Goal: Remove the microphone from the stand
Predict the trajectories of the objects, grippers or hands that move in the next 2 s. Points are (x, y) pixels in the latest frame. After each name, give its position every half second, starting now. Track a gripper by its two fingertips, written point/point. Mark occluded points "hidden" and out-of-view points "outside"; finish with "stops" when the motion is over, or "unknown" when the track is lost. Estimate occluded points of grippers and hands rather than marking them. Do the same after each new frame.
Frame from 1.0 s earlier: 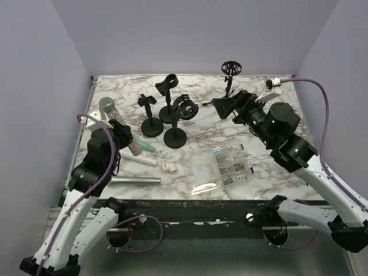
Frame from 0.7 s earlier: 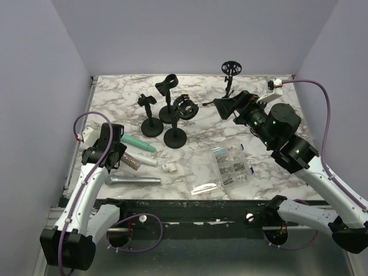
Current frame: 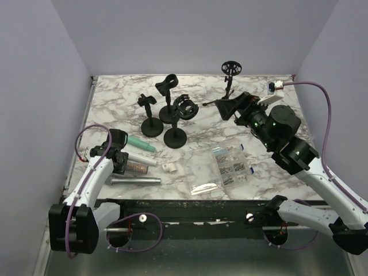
glittery microphone with silver head: (121, 165) (121, 165) (122, 164) (124, 160) (124, 157)
robot's left gripper: (122, 169)/(124, 162) (124, 169)/(125, 162) (125, 169)/(126, 162) (122, 165)/(125, 149) (122, 125)/(131, 109)
robot's right gripper: (218, 100)/(235, 103) (217, 100)/(234, 103) (215, 100)/(233, 103) (215, 101)/(232, 103) (225, 101)/(246, 102)

